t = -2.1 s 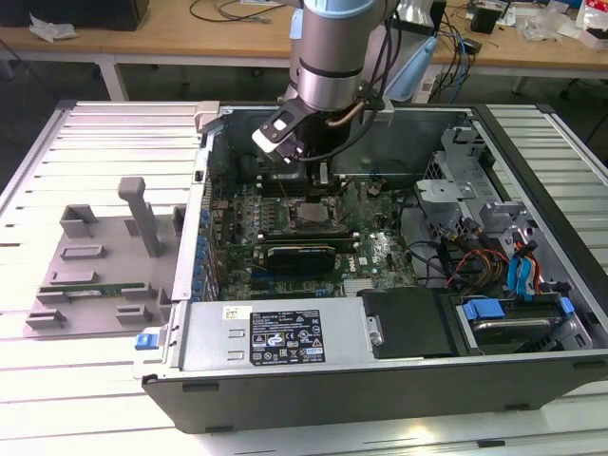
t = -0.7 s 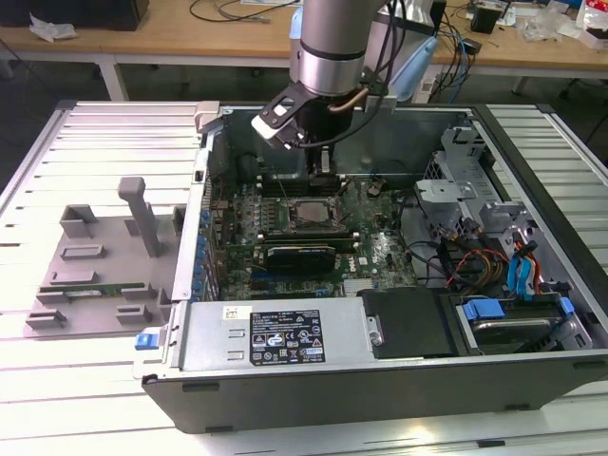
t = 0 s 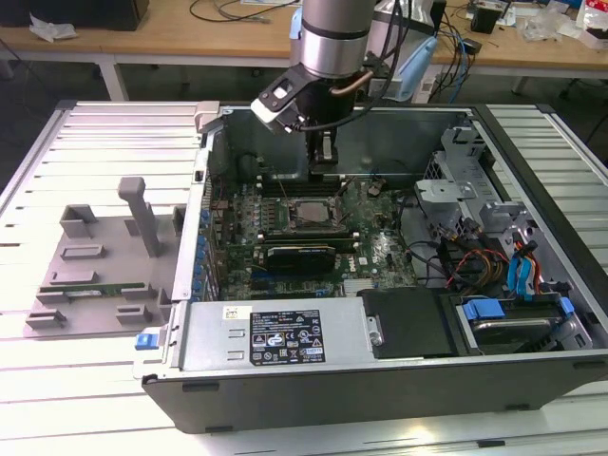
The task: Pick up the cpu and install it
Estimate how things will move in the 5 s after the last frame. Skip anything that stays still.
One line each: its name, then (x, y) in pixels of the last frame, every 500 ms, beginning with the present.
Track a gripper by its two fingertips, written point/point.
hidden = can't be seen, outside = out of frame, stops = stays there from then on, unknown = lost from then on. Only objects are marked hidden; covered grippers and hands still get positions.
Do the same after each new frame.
gripper: (314, 193)/(314, 193) (315, 187)/(315, 187) (315, 183)/(315, 182) (315, 182)/(315, 182) (315, 182)/(315, 182) (316, 182)/(316, 182) (324, 182)/(324, 182) (332, 182)/(332, 181) (341, 181)/(340, 181) (350, 181)/(350, 181) (358, 182)/(358, 182)

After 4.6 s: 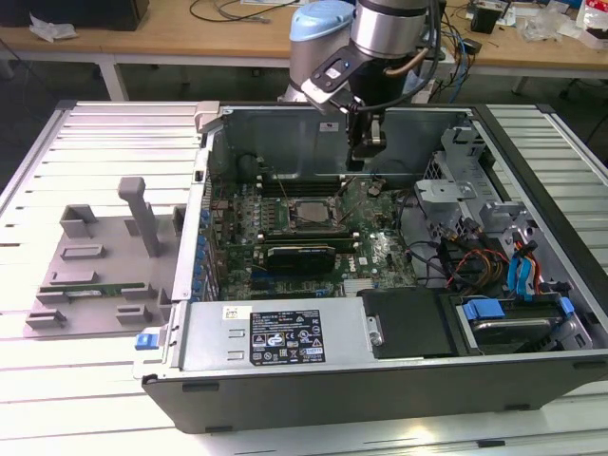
metal CPU socket retention bracket: (345, 199) (345, 199) (345, 199) (344, 199) (342, 199) (341, 198) (339, 198) (338, 197) (336, 197) (334, 197) (331, 199)
gripper: (353, 181)/(353, 181) (359, 182)/(359, 182) (369, 187)/(369, 187) (369, 193)/(369, 193) (368, 199)/(368, 199) (364, 200)/(364, 200) (358, 200)/(358, 200) (354, 200)/(354, 200) (350, 201)/(350, 201) (346, 202)/(346, 201) (343, 202)/(343, 202)

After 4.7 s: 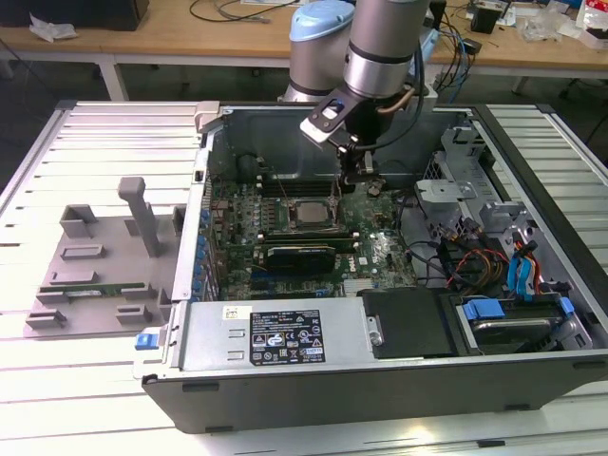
metal CPU socket retention bracket: (333, 197) (329, 200) (324, 204) (319, 208) (314, 212) stops
gripper: (345, 202)/(345, 201) (341, 203)/(341, 202) (337, 204)/(337, 203) (335, 204)/(334, 204) (332, 205)/(332, 204) (330, 205)/(330, 205) (327, 208)/(327, 207) (321, 211)/(321, 211) (318, 213)/(318, 213) (313, 218)/(313, 218) (312, 221)/(312, 221)

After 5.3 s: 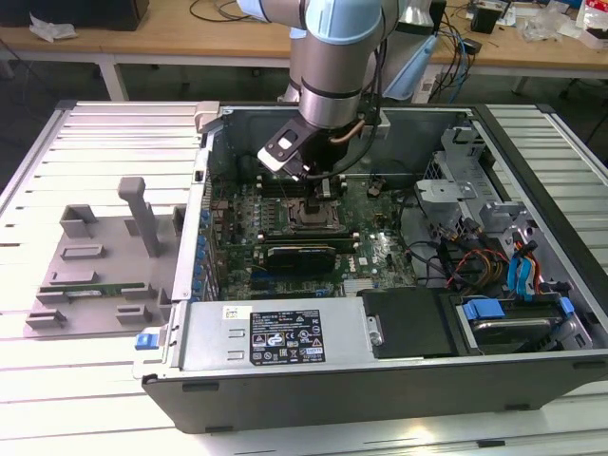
gripper: (311, 223)/(311, 222) (312, 221)/(312, 221) (308, 220)/(308, 220) (306, 220)/(306, 219) (302, 221)/(302, 221) (308, 219)/(308, 219) (313, 210)/(313, 210) (313, 209)/(313, 209) (313, 206)/(313, 206) (313, 203)/(313, 203) (314, 199)/(314, 199)

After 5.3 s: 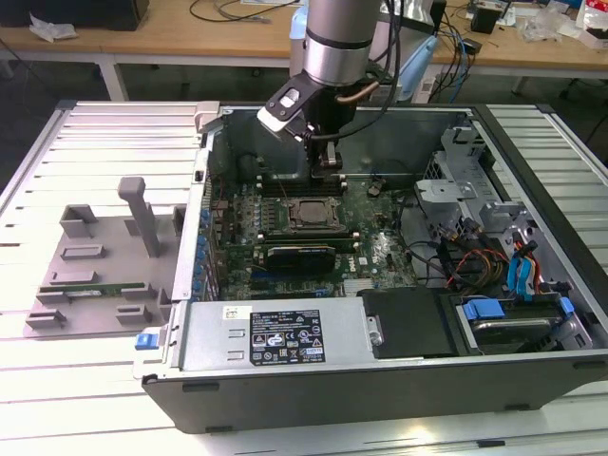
gripper: (314, 196)/(314, 196) (314, 191)/(314, 190) (315, 186)/(315, 185) stops

